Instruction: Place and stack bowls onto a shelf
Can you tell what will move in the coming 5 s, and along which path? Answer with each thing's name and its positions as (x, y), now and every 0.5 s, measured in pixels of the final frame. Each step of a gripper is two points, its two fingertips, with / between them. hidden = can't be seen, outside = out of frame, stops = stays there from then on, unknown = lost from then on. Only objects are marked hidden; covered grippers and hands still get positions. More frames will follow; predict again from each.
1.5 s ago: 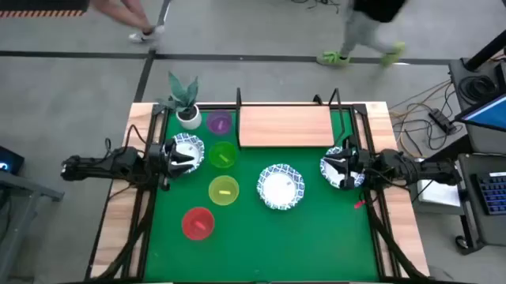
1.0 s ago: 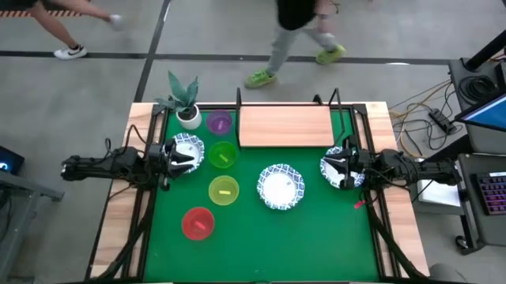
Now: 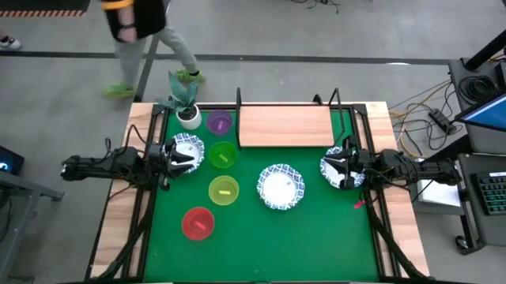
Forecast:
robot's left gripper: (194, 159)/(193, 165) (194, 159)/(193, 165) (193, 157)/(192, 163) (182, 146)/(181, 152) (184, 148)/(181, 154) (205, 154)/(203, 161) (219, 192)/(220, 196) (218, 211)/(219, 217) (224, 199)/(225, 208) (226, 202)/(226, 207) (227, 205)/(227, 205)

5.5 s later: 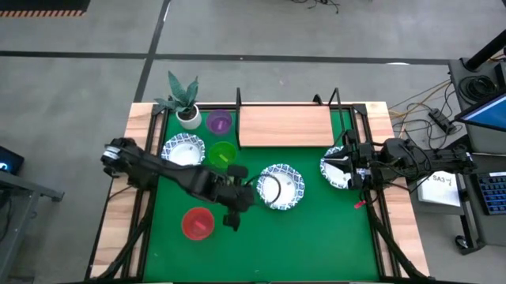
yellow plastic bowl: (224, 190) (224, 190) (224, 190) (224, 190) (228, 190) (251, 171) (266, 129) (266, 121) stops
robot's left gripper: (250, 197)/(250, 197) (247, 183)/(247, 183) (227, 196)/(228, 200) (225, 199)/(226, 208) (229, 205)/(229, 205) (257, 188)/(257, 188) (270, 144)/(270, 144) (270, 135)/(270, 135) (267, 128)/(269, 133) (260, 139)/(262, 146) (246, 162)/(247, 168)

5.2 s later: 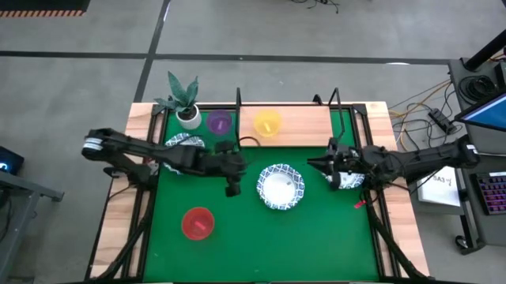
robot's left gripper: (245, 166)/(246, 172) (234, 165)/(236, 172) (228, 161)/(229, 168) (222, 157)/(224, 163) (218, 154)/(220, 161) (216, 155)/(218, 162) stops
robot's right gripper: (304, 163)/(305, 162) (286, 163)/(286, 161) (280, 148)/(280, 146) (278, 132)/(278, 131) (272, 135)/(273, 134) (260, 165)/(260, 164) (278, 179)/(279, 178) (283, 170)/(286, 168) (288, 171)/(294, 166) (289, 169)/(291, 167) (286, 166)/(286, 166)

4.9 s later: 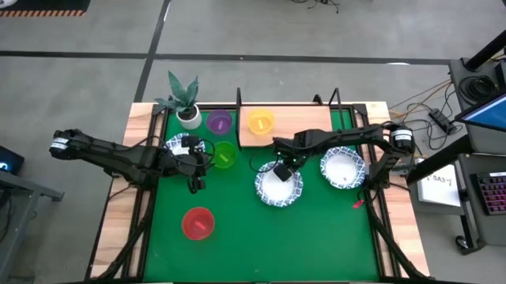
blue-patterned paper bowl: (278, 184) (270, 190) (288, 225) (313, 236) (318, 231) stops
blue-patterned paper bowl: hidden hidden (274, 186) (274, 186) (274, 186) (274, 186) (274, 186) (279, 175) (287, 157) (296, 139) (301, 119)
robot's right gripper: (288, 167)/(288, 167) (278, 172)/(278, 172) (295, 202)/(295, 202) (318, 214)/(318, 213) (313, 202)/(317, 197) (280, 171)/(283, 164) (280, 169)/(283, 163) (280, 168)/(280, 167) (287, 158)/(287, 158) (301, 123)/(302, 123) (310, 103)/(310, 102)

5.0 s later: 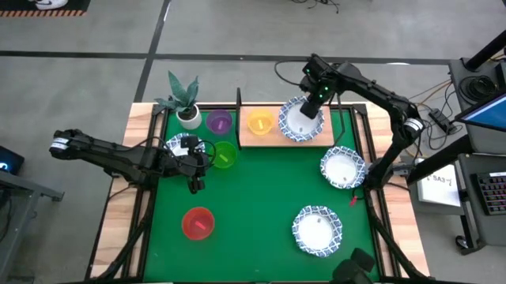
green plastic bowl: (223, 155) (223, 155) (223, 155) (223, 155) (223, 155) (223, 155) (223, 155) (223, 155) (223, 155) (223, 155) (235, 157)
robot's left gripper: (213, 157)/(214, 163) (213, 157)/(214, 163) (213, 157)/(214, 163) (213, 156)/(214, 163) (216, 156)/(217, 162) (223, 161)/(225, 167) (227, 165)/(230, 172) (227, 163)/(230, 172) (226, 161)/(228, 168) (227, 166)/(228, 167) (234, 170)/(234, 170)
robot's right gripper: (310, 103)/(310, 102) (311, 107)/(311, 107) (307, 104)/(309, 102) (307, 108)/(310, 105) (288, 138)/(290, 134) (289, 165)/(289, 162) (289, 174)/(288, 171) (304, 173)/(303, 170) (311, 171)/(311, 169) stops

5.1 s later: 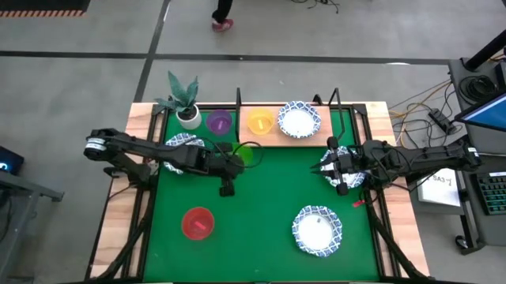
green plastic bowl: (238, 157) (256, 127) (260, 115) (263, 114) (262, 116) (262, 118) stops
robot's left gripper: (240, 171)/(240, 171) (257, 143)/(257, 143) (265, 128)/(265, 128) (266, 126)/(266, 126) (264, 128)/(264, 128) (264, 129)/(264, 129) (263, 127)/(263, 132) (260, 135)/(261, 141) (245, 168)/(244, 174) (232, 161)/(232, 167) (230, 162)/(230, 168)
robot's right gripper: (311, 171)/(311, 168) (311, 171)/(311, 169) (311, 171)/(311, 169) (311, 171)/(311, 169) (311, 171)/(311, 169) (311, 171)/(311, 169) (311, 171)/(311, 169) (311, 171)/(311, 169) (307, 163)/(307, 161) (295, 169)/(295, 167) (322, 175)/(325, 173)

